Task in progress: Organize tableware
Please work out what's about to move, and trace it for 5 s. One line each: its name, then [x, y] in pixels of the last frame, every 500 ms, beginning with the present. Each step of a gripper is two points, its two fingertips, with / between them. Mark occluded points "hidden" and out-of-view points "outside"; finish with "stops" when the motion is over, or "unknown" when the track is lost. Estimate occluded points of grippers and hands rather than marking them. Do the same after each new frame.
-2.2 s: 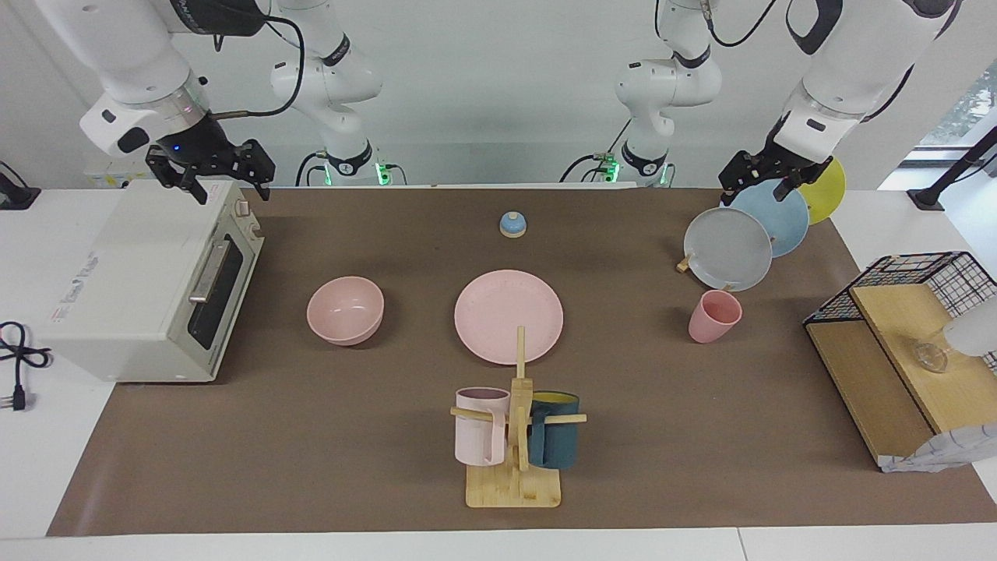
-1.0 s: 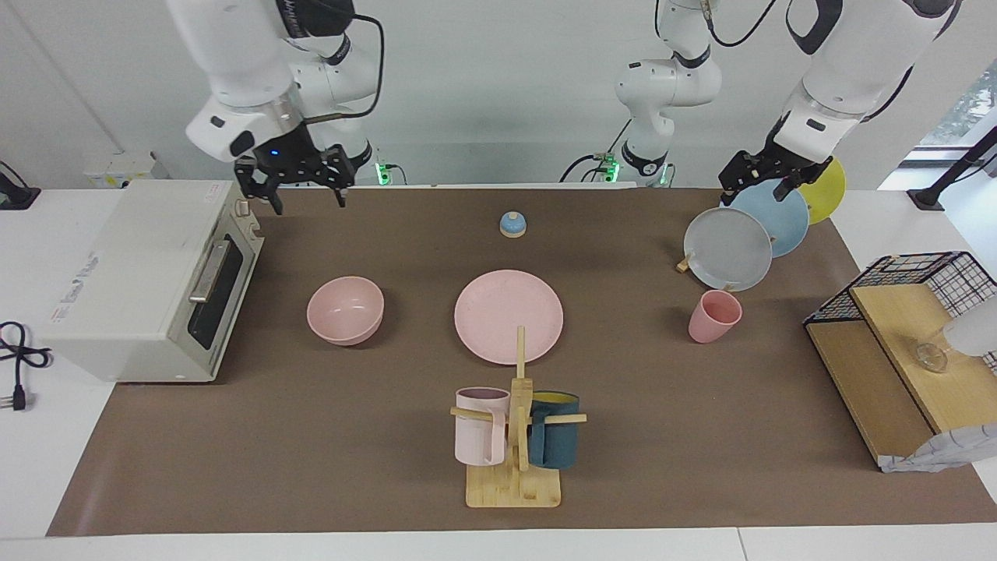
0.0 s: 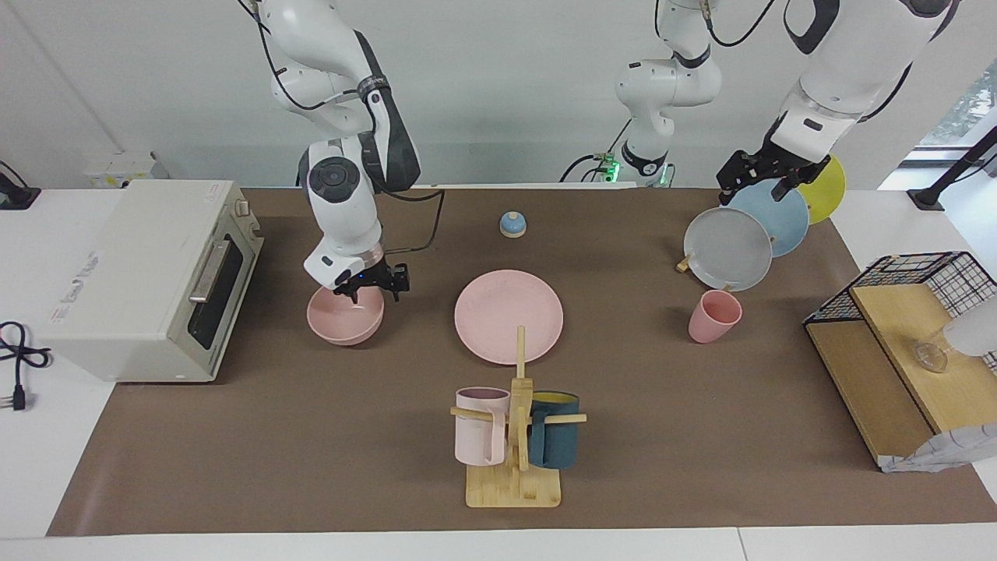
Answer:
pink bowl: [344, 310] [344, 310] [342, 311] [358, 300] [422, 286] [495, 290] [496, 297] [504, 300] stops
pink handleless cup: [713, 316] [713, 316] [713, 316] [713, 316] [713, 317] [713, 318] [713, 318] [715, 317] [717, 316] [695, 282] [615, 259]
robot's left gripper: [726, 202]/[774, 198] [725, 202]/[774, 198] [725, 202]/[774, 198] [726, 205]/[775, 201] [715, 270]/[761, 266] [688, 318]/[728, 313] [685, 312]/[725, 308] [690, 316]/[709, 314] [700, 316]/[702, 316] [705, 278]/[707, 278] [588, 247]/[590, 246]
robot's right gripper: [357, 300]/[396, 298] [361, 302]/[389, 301] [375, 304]/[383, 304] [394, 294]/[397, 293] [467, 279]/[469, 279] [529, 292]/[531, 292] [529, 299]/[531, 299] [537, 297]/[539, 297] [529, 300]/[551, 299] [448, 286]/[497, 287] [298, 233]/[355, 233]

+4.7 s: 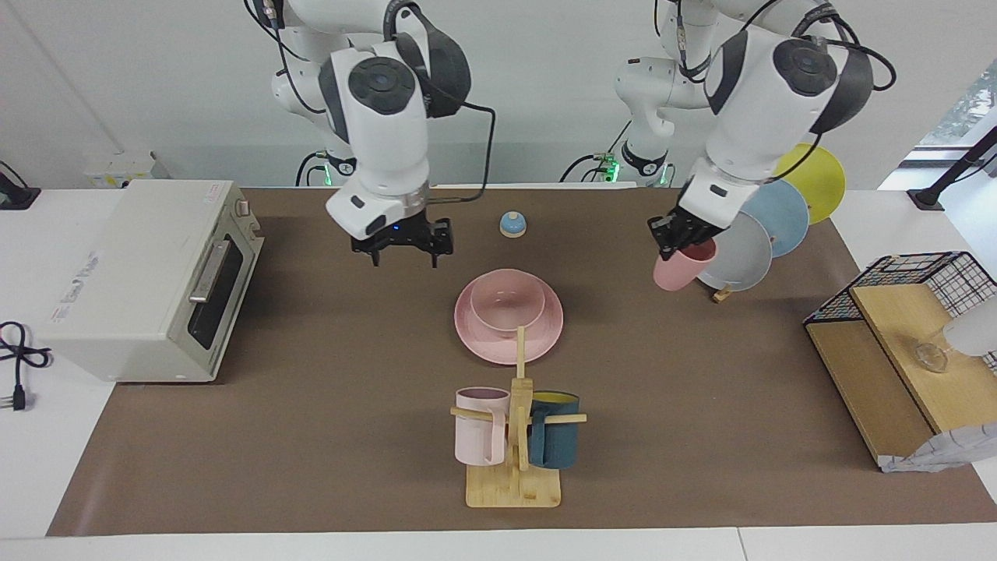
pink handleless cup: [682, 263] [553, 256] [528, 273] [517, 288] [513, 296] stops
robot's left gripper: [667, 258]/[669, 258] [534, 251]/[536, 251] [498, 282]/[500, 282] [490, 297]/[492, 296] [491, 302]/[493, 302] [493, 308]/[494, 308] [480, 311]/[510, 303] [526, 272]/[571, 260] [686, 238]/[734, 231] [735, 231]/[781, 227] [725, 215]/[774, 211]
robot's right gripper: [378, 263]/[431, 264] [260, 205]/[318, 205] [242, 211]/[297, 211] [219, 199]/[275, 199] [203, 196]/[259, 197] [208, 197]/[265, 196] [200, 197]/[258, 196] stops

